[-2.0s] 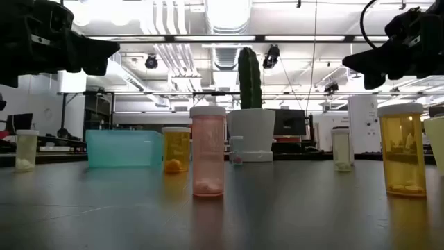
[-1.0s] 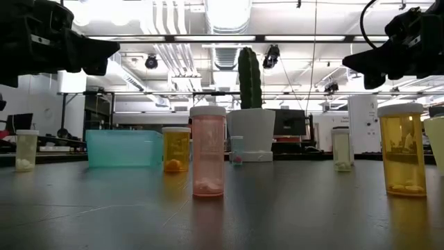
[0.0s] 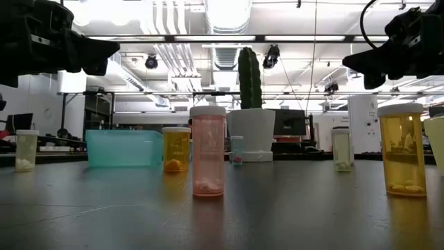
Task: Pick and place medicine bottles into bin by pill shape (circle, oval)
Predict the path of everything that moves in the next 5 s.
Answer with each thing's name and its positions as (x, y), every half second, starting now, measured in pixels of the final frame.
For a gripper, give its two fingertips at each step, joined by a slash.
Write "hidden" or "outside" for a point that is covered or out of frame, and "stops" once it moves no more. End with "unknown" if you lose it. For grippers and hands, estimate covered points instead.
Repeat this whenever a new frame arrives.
left gripper: (119, 46)/(117, 48) (119, 46)/(117, 48) (119, 46)/(117, 48) (113, 23)/(112, 25) (107, 0)/(108, 3) (116, 0)/(117, 3) (158, 24)/(157, 27) (192, 41)/(189, 44) (187, 44)/(182, 45) (181, 60)/(179, 59) (176, 106)/(176, 104)
right gripper: (343, 61)/(345, 63) (343, 61)/(345, 63) (343, 61)/(345, 63) (342, 61)/(344, 64) (341, 62)/(343, 65) (339, 59)/(340, 62) (345, 33)/(347, 36) stops

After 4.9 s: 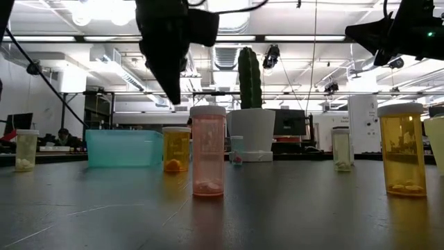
small amber pill bottle: (176, 149) (176, 149) (176, 149) (176, 149) (177, 149) (183, 125) (170, 94) (150, 100) (134, 121) (131, 135) (129, 142)
left gripper: (176, 103)/(176, 102) (176, 114)/(176, 114) (176, 125)/(176, 126) (176, 136)/(177, 135) (178, 138)/(178, 136) (185, 114)/(184, 113) (171, 86)/(170, 85) (152, 92)/(150, 91) (137, 112)/(134, 111) (134, 127)/(130, 125) (133, 135)/(128, 133)

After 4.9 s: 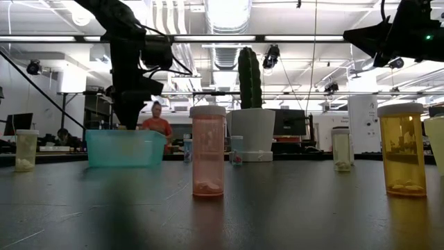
small amber pill bottle: (129, 142) (130, 142) (130, 142) (130, 142) (132, 146) (133, 149) stops
left gripper: (132, 135)/(128, 133) (133, 135)/(129, 133) (133, 135)/(129, 133) (133, 135)/(129, 133) (134, 137)/(126, 134) (136, 138)/(126, 135) (144, 126)/(136, 124) (165, 88)/(158, 87) (182, 49)/(178, 51) (187, 33)/(183, 35) (187, 31)/(183, 33)
right gripper: (343, 33)/(345, 36) (343, 33)/(345, 36) (343, 33)/(345, 36) (343, 33)/(345, 36) (343, 33)/(345, 36) (343, 33)/(345, 36) (343, 33)/(345, 36) (343, 33)/(345, 36) (348, 22)/(349, 24) (338, 6)/(340, 7) (312, 5)/(314, 7)

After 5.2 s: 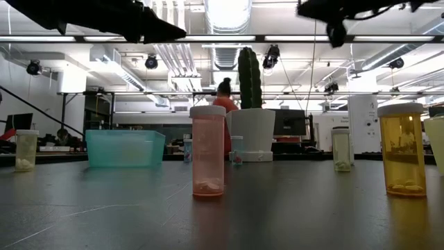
pale green pill bottle: (341, 150) (341, 150) (341, 150) (341, 150) (341, 150) (341, 150) (341, 150) (338, 142) (348, 105) (368, 67) hidden
left gripper: (186, 33)/(182, 35) (169, 1)/(165, 4) (162, 3)/(158, 5) (161, 5)/(157, 7) (160, 3)/(156, 6) (160, 3)/(157, 6) stops
right gripper: (297, 9)/(299, 12) (300, 51)/(298, 46) (323, 73)/(318, 69) (339, 92)/(330, 90) (349, 112)/(326, 111) (354, 128)/(331, 129) (351, 135)/(333, 136) (347, 132)/(331, 132) (359, 94)/(341, 92) (383, 53)/(362, 51) outside

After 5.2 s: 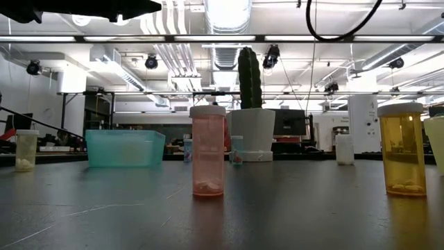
left gripper: (162, 6)/(158, 8) (162, 6)/(158, 8) (162, 6)/(158, 8) (162, 6)/(158, 8) (162, 6)/(158, 8) (162, 6)/(158, 8) (162, 5)/(158, 7) (165, 6)/(162, 9) (179, 14)/(175, 22) (203, 15)/(196, 26) (234, 36)/(226, 44)
right gripper: outside outside outside outside outside outside (413, 64)/(404, 51) (327, 58)/(324, 45) (278, 47)/(277, 40) (290, 43)/(291, 44) (312, 34)/(314, 36)

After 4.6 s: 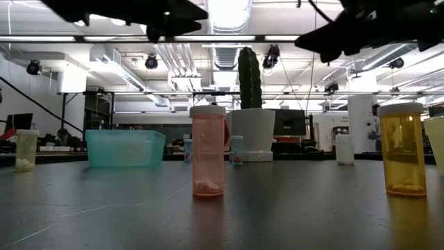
small teal bottle with red pills: (237, 151) (237, 151) (237, 151) (237, 151) (237, 151) (237, 151) (235, 135) (210, 103) (182, 102) (161, 122) (144, 141)
left gripper: (208, 15)/(201, 26) (241, 42)/(232, 48) (252, 87)/(241, 88) (251, 120)/(241, 119) (245, 138)/(235, 136) (242, 142)/(235, 140) (240, 127)/(234, 125) (215, 95)/(209, 94) (186, 93)/(181, 92) (167, 114)/(160, 113) (151, 133)/(144, 132)
right gripper: (295, 43)/(297, 45) (316, 31)/(318, 34) (320, 28)/(322, 31) (322, 27)/(324, 30) (322, 28)/(324, 31) (322, 28)/(324, 31) (322, 30)/(324, 32) (322, 32)/(324, 35) stops

